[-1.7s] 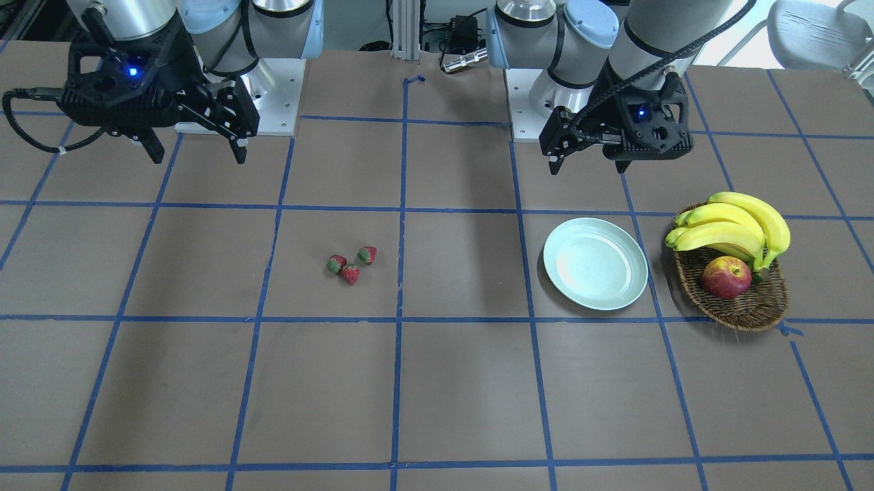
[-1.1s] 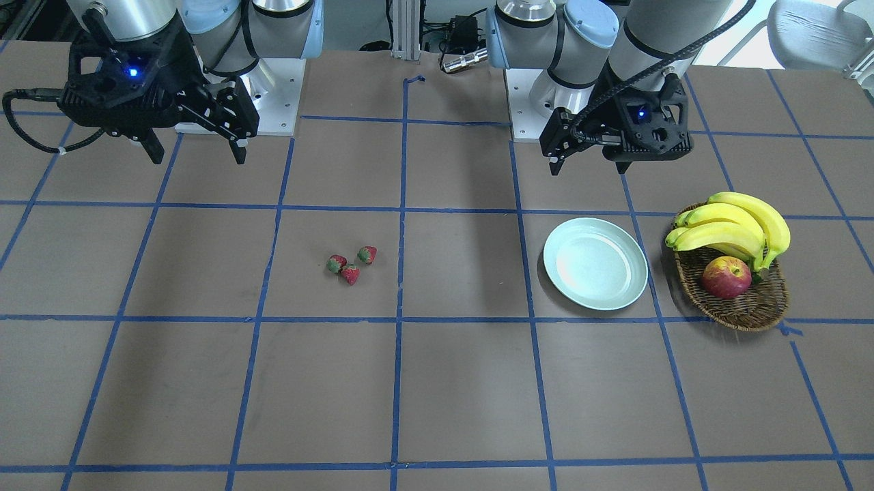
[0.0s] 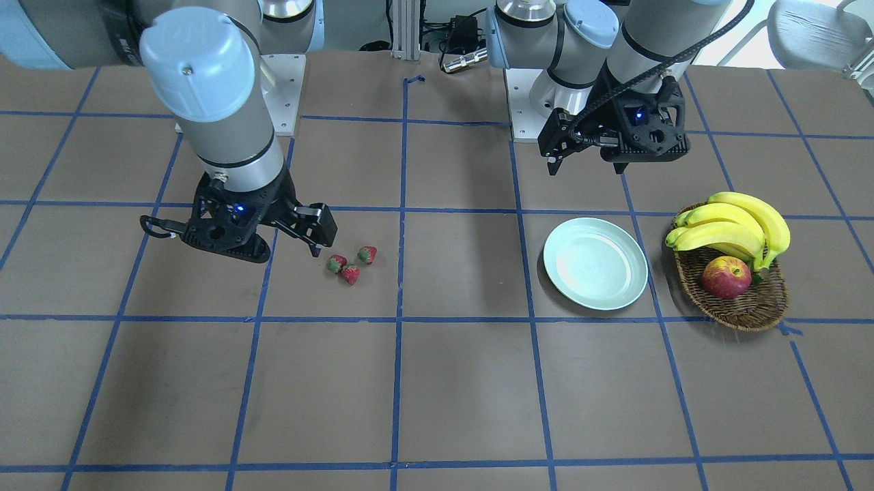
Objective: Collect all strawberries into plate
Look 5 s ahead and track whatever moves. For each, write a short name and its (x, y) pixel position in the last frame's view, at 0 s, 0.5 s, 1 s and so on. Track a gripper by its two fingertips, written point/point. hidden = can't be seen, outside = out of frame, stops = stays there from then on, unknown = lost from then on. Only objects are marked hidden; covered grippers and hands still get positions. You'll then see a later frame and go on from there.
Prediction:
red strawberry: (367, 255) hidden hidden (367, 255) (367, 255) (367, 255) (399, 258) (431, 262) (459, 264) (470, 263) (481, 262)
robot's right gripper: (315, 250)/(255, 237) (355, 271)/(308, 247) (381, 271)/(343, 244) (381, 266)/(349, 238) (380, 265)/(351, 239) (376, 259)/(365, 249) (402, 256)/(391, 247) (462, 262)/(448, 255) (469, 265)/(454, 258) (467, 264)/(429, 244) (412, 271)/(369, 248)

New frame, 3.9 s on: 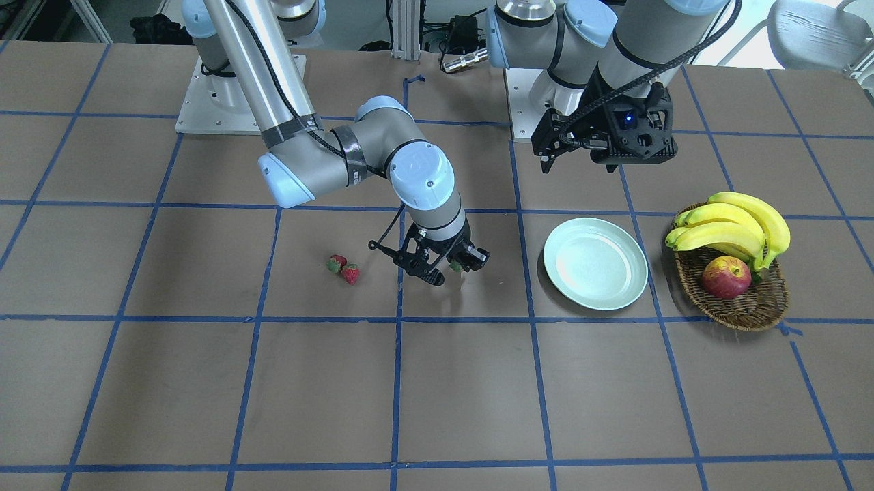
red strawberry: (457, 265) (468, 264) (479, 262) stops
robot's right gripper: (469, 265)/(455, 258) (474, 265)/(436, 245) (420, 269)/(379, 246) (401, 268)/(351, 265) (385, 265)/(341, 283) (370, 268)/(333, 288) (364, 272)/(337, 287) (360, 278)/(346, 285) (400, 280)/(384, 283) (438, 276)/(422, 275) (456, 280)/(438, 277)

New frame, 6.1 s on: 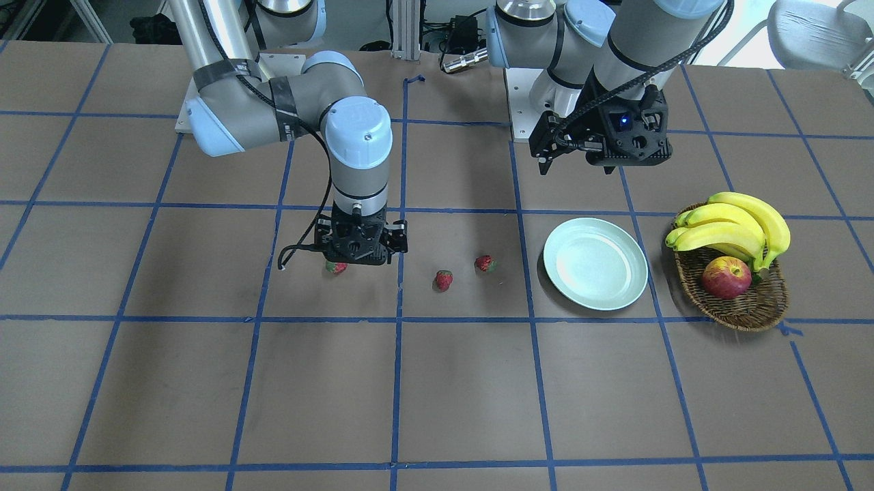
red strawberry: (336, 265) (336, 265) (336, 265) (339, 264) (366, 254) (422, 235) (439, 238) (455, 241) (464, 243) stops
robot's left gripper: (602, 170)/(544, 171) (602, 170)/(544, 171) (603, 170)/(545, 171) (603, 170)/(545, 171) (604, 170)/(545, 170) (605, 169)/(546, 170) (605, 170)/(546, 171) (605, 171)/(546, 172) (605, 173)/(546, 174) (602, 178)/(544, 179) (574, 185)/(523, 191)
robot's right gripper: (388, 260)/(340, 256) (348, 256)/(303, 249) (358, 262)/(319, 255) (350, 265)/(329, 261) (376, 259)/(359, 255) (443, 229)/(426, 225) (471, 235)/(454, 232) (476, 240)/(454, 235) (470, 226)/(423, 222) (389, 221)/(333, 222) (308, 184)/(238, 184)

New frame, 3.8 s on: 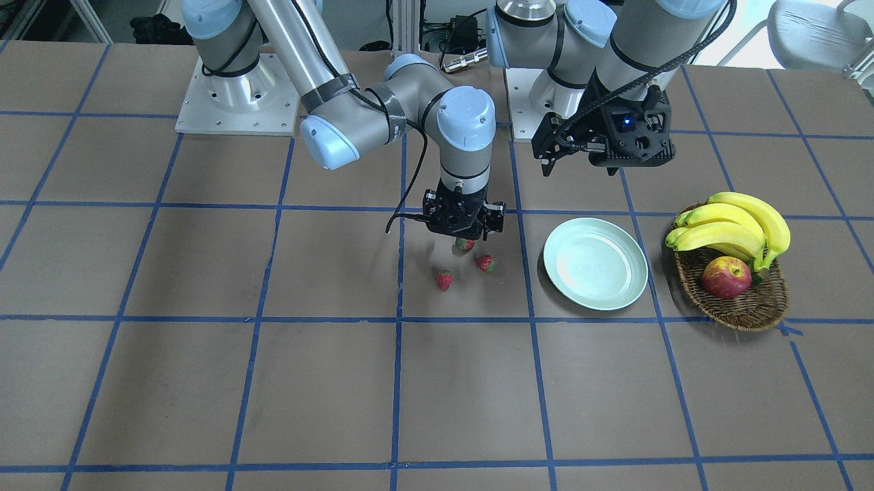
robot's left gripper: (605, 172)/(546, 173) (604, 175)/(546, 176) (587, 180)/(532, 183) (563, 197)/(517, 213) (540, 225)/(503, 249) (515, 245)/(483, 272) (503, 259)/(473, 285) (488, 267)/(475, 278) (507, 274)/(495, 281) (582, 269)/(566, 274) (629, 263)/(613, 266)
robot's right gripper: (481, 234)/(444, 228) (427, 227)/(376, 226) (344, 207)/(282, 209) (282, 156)/(206, 154) (271, 171)/(195, 166) (253, 172)/(178, 165) (230, 174)/(154, 166) (233, 171)/(157, 166) (240, 167)/(162, 168) stops

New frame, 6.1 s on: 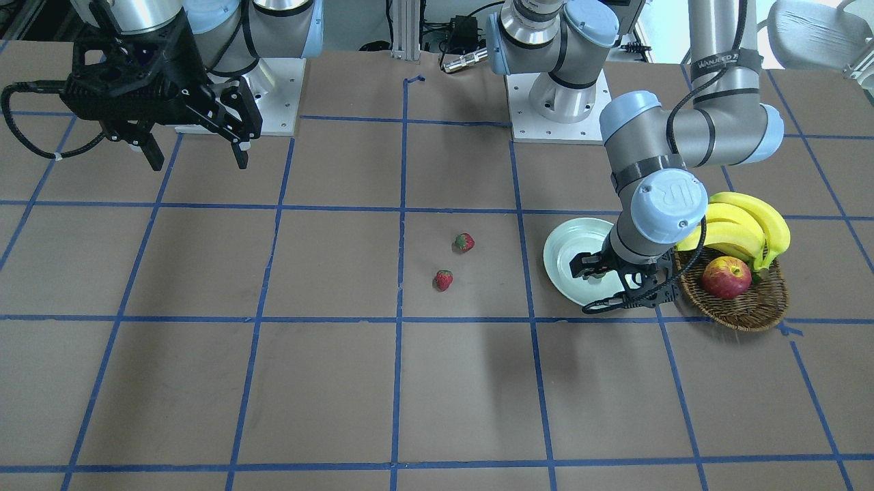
red strawberry: (464, 243) hidden hidden hidden hidden (493, 252) (523, 260) (554, 267) hidden hidden hidden
robot's left gripper: (632, 266)/(584, 274) (564, 257)/(516, 265) (520, 233)/(478, 249) (488, 226)/(453, 247) (477, 228)/(451, 245) (482, 239)/(469, 248) (520, 256)/(505, 264) (568, 261)/(552, 268) (603, 255)/(577, 263) (582, 254)/(542, 270) (502, 255)/(464, 274)

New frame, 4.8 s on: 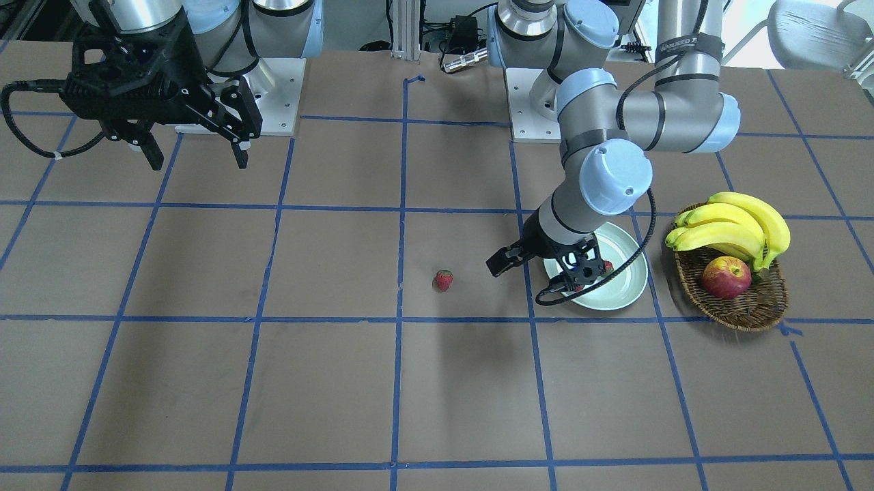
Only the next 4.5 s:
red strawberry: (444, 280) (445, 280) (446, 280) (484, 281) (534, 282) (576, 280) (594, 268) (585, 270) stops
robot's left gripper: (536, 253)/(497, 271) (484, 260)/(444, 276) (459, 271)/(435, 280) (455, 283)/(441, 288) (526, 289)/(511, 294) (578, 273)/(562, 276) (602, 260)/(586, 263) (622, 259)/(581, 265) (663, 242)/(607, 247) (657, 171)/(590, 172)

